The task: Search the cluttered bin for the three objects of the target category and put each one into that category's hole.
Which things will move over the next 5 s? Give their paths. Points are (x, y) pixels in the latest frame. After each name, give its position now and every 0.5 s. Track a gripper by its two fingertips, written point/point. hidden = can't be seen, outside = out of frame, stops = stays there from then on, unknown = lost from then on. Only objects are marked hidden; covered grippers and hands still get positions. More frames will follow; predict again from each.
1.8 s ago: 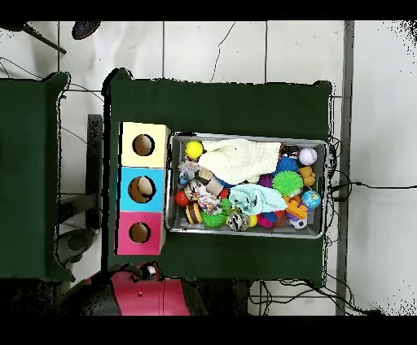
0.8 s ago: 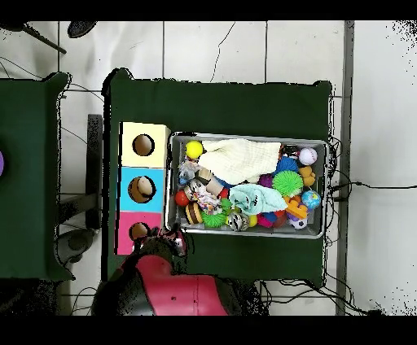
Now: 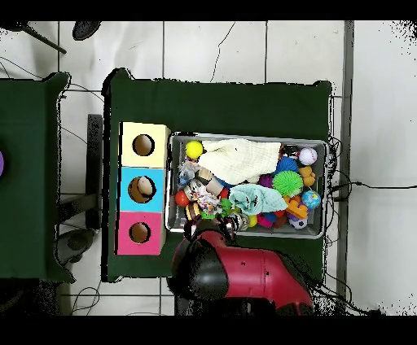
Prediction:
gripper: (206, 215)/(221, 213) (207, 212)/(221, 210) (206, 216)/(220, 213) (203, 220)/(217, 217) (199, 213)/(211, 209) (199, 214)/(211, 210) (202, 219)/(214, 215) (206, 220)/(218, 216) (206, 220)/(218, 216) (203, 221)/(215, 217) (210, 215)/(222, 212)

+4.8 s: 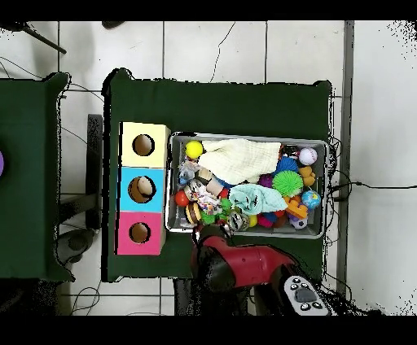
gripper: (205, 219)/(217, 215) (225, 213)/(237, 211) (230, 213)/(243, 210) (235, 202)/(248, 199) (259, 185)/(272, 182) (277, 173)/(291, 169) (283, 163)/(297, 159) (291, 152)/(304, 147) (298, 150)/(311, 145) (299, 156)/(311, 150) (299, 166)/(310, 158)

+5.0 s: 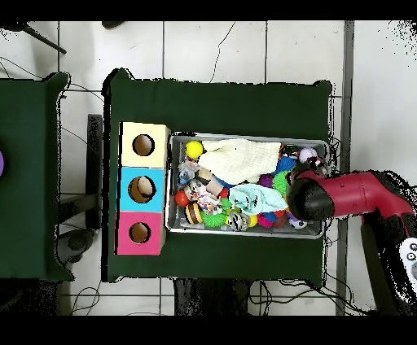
gripper: (299, 166)/(310, 158) (299, 168)/(308, 159) (301, 166)/(309, 157) (304, 168)/(312, 160) (304, 175)/(312, 167) (306, 178)/(315, 171) (306, 178)/(316, 171) (309, 177)/(319, 171) (308, 176)/(318, 169) (306, 169)/(317, 164) (300, 167)/(311, 162)

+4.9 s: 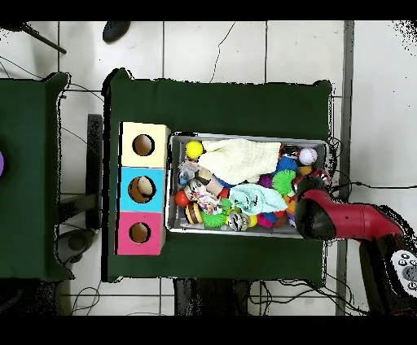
gripper: (302, 168)/(313, 163) (292, 166)/(303, 161) (289, 169)/(299, 163) (292, 168)/(301, 161) (297, 168)/(305, 161) (306, 168)/(314, 160) (312, 170)/(320, 162) (312, 169)/(322, 163) (311, 172)/(321, 167) (310, 179)/(321, 173) (309, 179)/(320, 174)

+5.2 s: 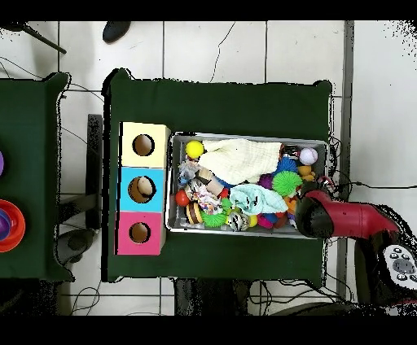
gripper: (309, 179)/(320, 174) (307, 179)/(319, 174) (306, 179)/(317, 176) (300, 174)/(312, 170) (300, 169)/(312, 165) (295, 169)/(306, 165) (291, 169)/(302, 164) (290, 168)/(300, 162) (294, 170)/(303, 163) (301, 171)/(310, 164) (309, 173)/(319, 166)

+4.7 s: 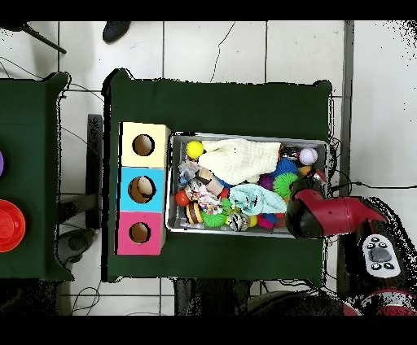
gripper: (304, 171)/(314, 164) (311, 173)/(321, 167) (308, 171)/(319, 166) (306, 171)/(318, 167) (306, 171)/(318, 167) (304, 171)/(316, 169) (303, 171)/(315, 169) (304, 171)/(314, 170) (308, 171)/(308, 171) (305, 171)/(307, 171) (299, 172)/(311, 170)

